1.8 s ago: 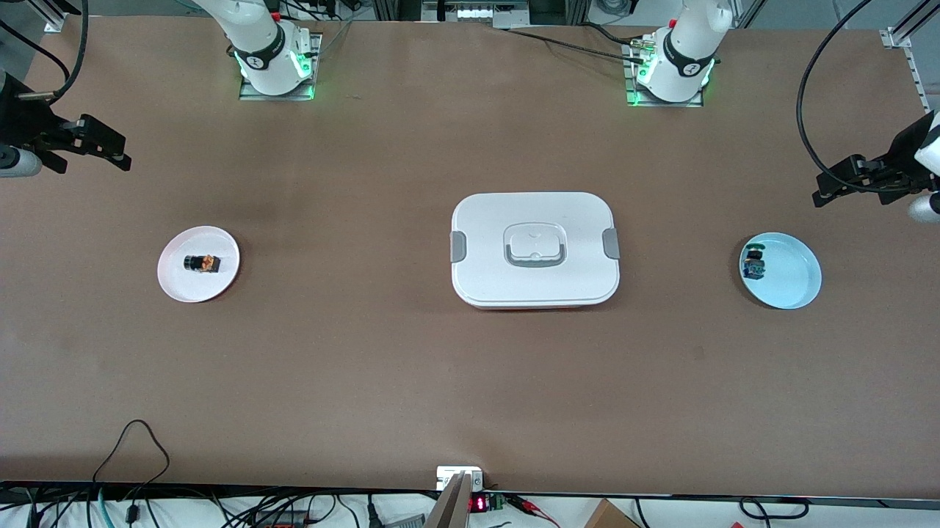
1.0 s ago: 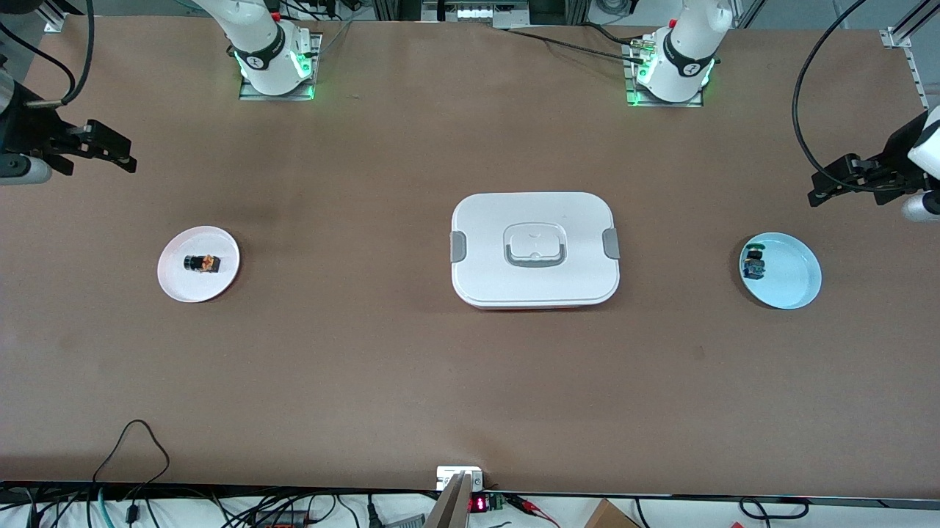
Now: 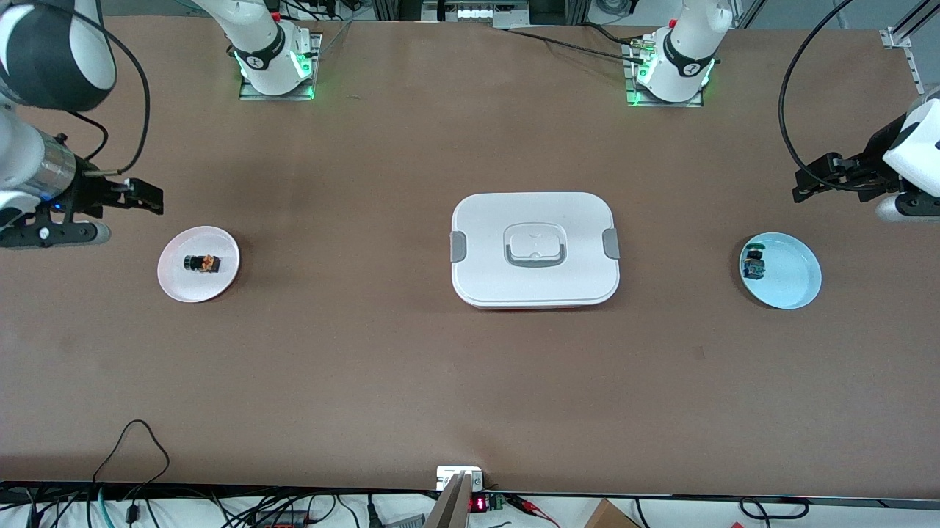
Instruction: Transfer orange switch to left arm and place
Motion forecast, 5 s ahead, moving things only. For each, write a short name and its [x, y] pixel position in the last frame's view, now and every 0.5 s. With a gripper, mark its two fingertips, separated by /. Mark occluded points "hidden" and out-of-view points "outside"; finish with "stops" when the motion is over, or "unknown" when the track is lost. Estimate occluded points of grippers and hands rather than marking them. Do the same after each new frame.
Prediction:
robot's right gripper: [102, 212]/[158, 209] [116, 243]/[168, 241] [139, 264]/[186, 262] [159, 267]/[202, 266] [170, 267]/[211, 266] [175, 265]/[214, 264] stops

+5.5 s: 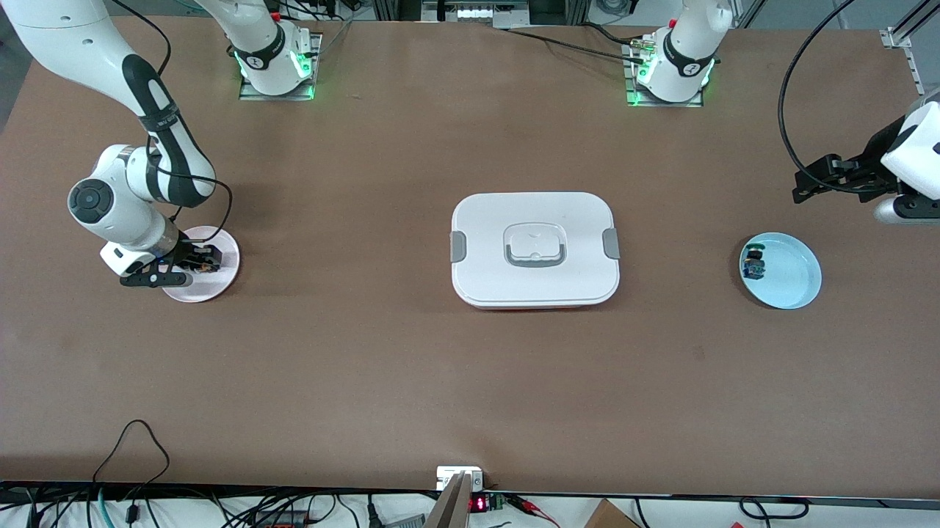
orange and black switch: [203, 264] [200, 257] [187, 251] [181, 248] [189, 246] [233, 222] [292, 188] [364, 147] [430, 110] [466, 94] [488, 92]
robot's left gripper: [797, 198]/[857, 197] [791, 197]/[851, 198] [791, 197]/[852, 198] [791, 197]/[852, 198] [791, 197]/[852, 198] [788, 192]/[848, 192] [756, 164]/[802, 169] [713, 136]/[727, 139] [649, 133]/[648, 136] [569, 86]/[570, 97] [529, 52]/[537, 70]
robot's right gripper: [185, 266]/[214, 266] [182, 266]/[211, 261] [164, 263]/[194, 258] [155, 257]/[188, 251] [165, 260]/[199, 251] [199, 248]/[234, 235] [269, 205]/[303, 182] [352, 177]/[378, 139] [432, 130]/[441, 78] [479, 118]/[475, 66] [492, 117]/[485, 64]

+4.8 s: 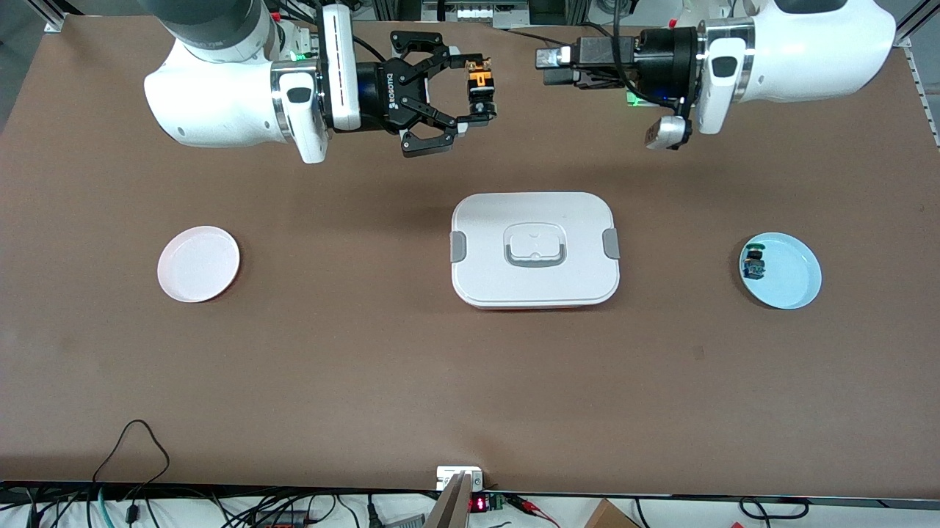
orange and black switch: [480, 91] [499, 93] [507, 95] [512, 96] [514, 96] [552, 98] [639, 139] [745, 196] [815, 231] [809, 263] [799, 267]
robot's left gripper: [536, 61]/[543, 77] [516, 42]/[522, 66] [496, 59]/[506, 89] [504, 80]/[510, 99] [503, 86]/[507, 99] [543, 81]/[546, 95] [632, 134]/[640, 143] [738, 192]/[752, 195] [812, 227]/[831, 228] [800, 261]/[817, 261] [789, 266]/[807, 265]
robot's right gripper: [488, 117]/[483, 64] [504, 124]/[501, 71] [519, 121]/[517, 68] [519, 122]/[517, 69] [518, 122]/[516, 68] [504, 143]/[504, 73] [475, 175]/[478, 106] [410, 205]/[412, 139] [376, 211]/[377, 149] [351, 193]/[365, 140] [280, 197]/[314, 168]

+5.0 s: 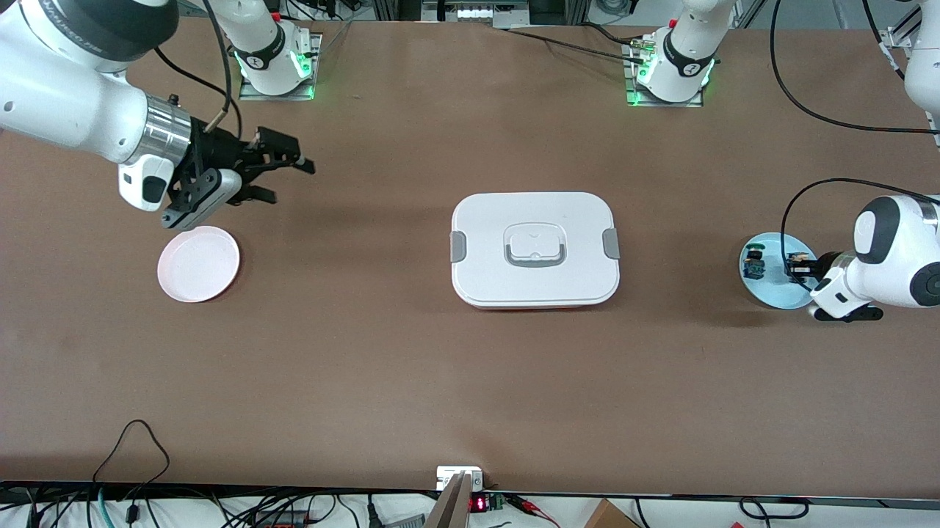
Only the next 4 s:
robot's left gripper: [789, 266]/[806, 265] [790, 266]/[809, 266] [789, 276]/[827, 276] [820, 289]/[870, 289] [814, 271]/[870, 275] [807, 230]/[865, 229] [801, 202]/[859, 203] [806, 205]/[865, 205] [810, 204]/[870, 204]
robot's right gripper: [277, 198]/[312, 170] [179, 199]/[231, 191] [77, 204]/[135, 205] [59, 184]/[121, 185] [78, 191]/[136, 192] [80, 168]/[138, 169] [64, 161]/[125, 162] stops

